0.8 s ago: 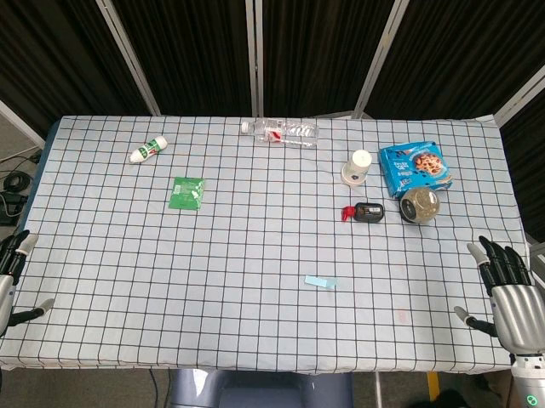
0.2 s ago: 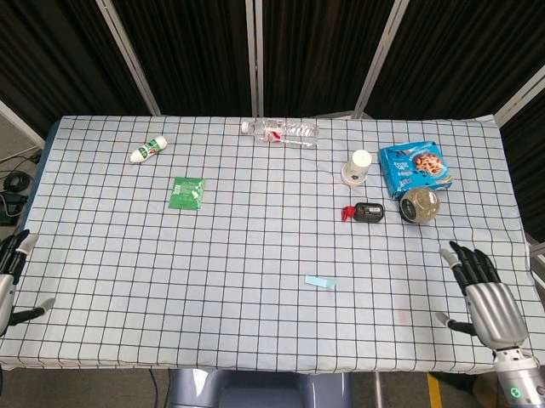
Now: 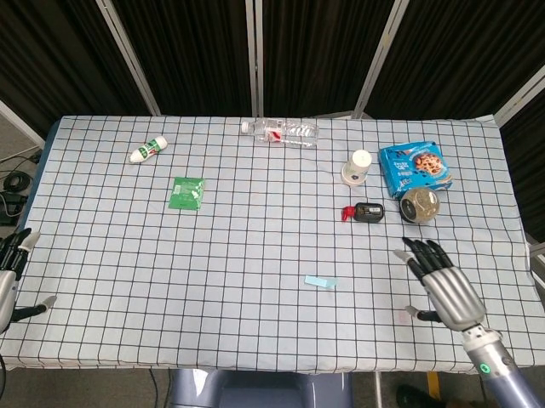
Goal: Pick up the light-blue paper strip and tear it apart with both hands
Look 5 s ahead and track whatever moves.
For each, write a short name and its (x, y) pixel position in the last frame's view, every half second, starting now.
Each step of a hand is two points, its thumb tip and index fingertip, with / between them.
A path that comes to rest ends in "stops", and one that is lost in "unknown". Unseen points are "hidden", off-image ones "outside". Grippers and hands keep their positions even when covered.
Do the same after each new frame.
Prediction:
light-blue paper strip: (321, 281) (321, 281) (321, 281) (321, 281) (321, 281) (321, 282) (318, 282) (300, 267) (276, 240) (262, 230) (256, 230)
light-blue paper strip: (321, 281) (321, 281) (321, 281) (321, 281) (321, 281) (321, 282) (318, 282) (299, 267) (274, 240) (260, 231) (254, 230)
left robot hand: (54, 298)/(37, 234) (54, 294)/(38, 230) (55, 295)/(40, 231) (55, 295)/(41, 232) (55, 295)/(41, 232) (56, 295)/(41, 231) (58, 293)/(45, 230) (80, 279)/(73, 219) (149, 257)/(152, 206) (207, 251)/(212, 220) (228, 244)/(232, 222)
right robot hand: (407, 308)/(395, 252) (344, 294)/(325, 270) (338, 291)/(323, 280) (339, 289)/(325, 280) (338, 288)/(328, 280) (338, 286)/(330, 280) (334, 281)/(328, 276) (316, 259)/(313, 254) (298, 236)/(294, 230) (281, 232)/(278, 226) (271, 233)/(268, 227)

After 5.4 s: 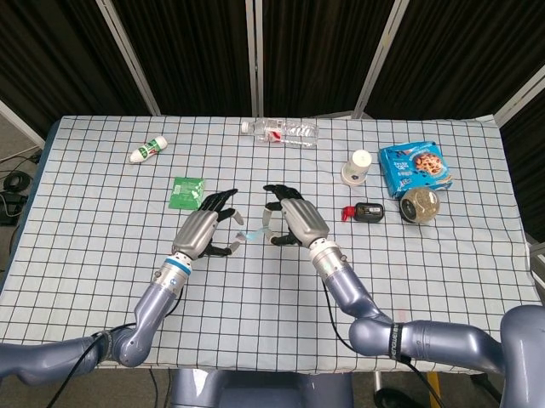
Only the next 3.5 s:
light-blue paper strip: (254, 235) (251, 238) (252, 240) (252, 241) (256, 240) (275, 222) (317, 229) (334, 236)
light-blue paper strip: (251, 235) (249, 239) (249, 241) (247, 242) (238, 244) (216, 237) (218, 237) (236, 239)
left robot hand: (239, 241)/(242, 224) (242, 242)/(244, 234) (242, 242)/(243, 236) (240, 244)/(240, 239) (235, 243)/(235, 238) (213, 237)/(213, 233) (200, 241)/(199, 206) (146, 242)/(139, 183)
right robot hand: (267, 234)/(266, 229) (266, 237)/(263, 232) (265, 238)/(263, 233) (264, 239)/(262, 234) (267, 237)/(265, 231) (286, 224)/(284, 218) (324, 232)/(316, 191) (380, 249)/(373, 187)

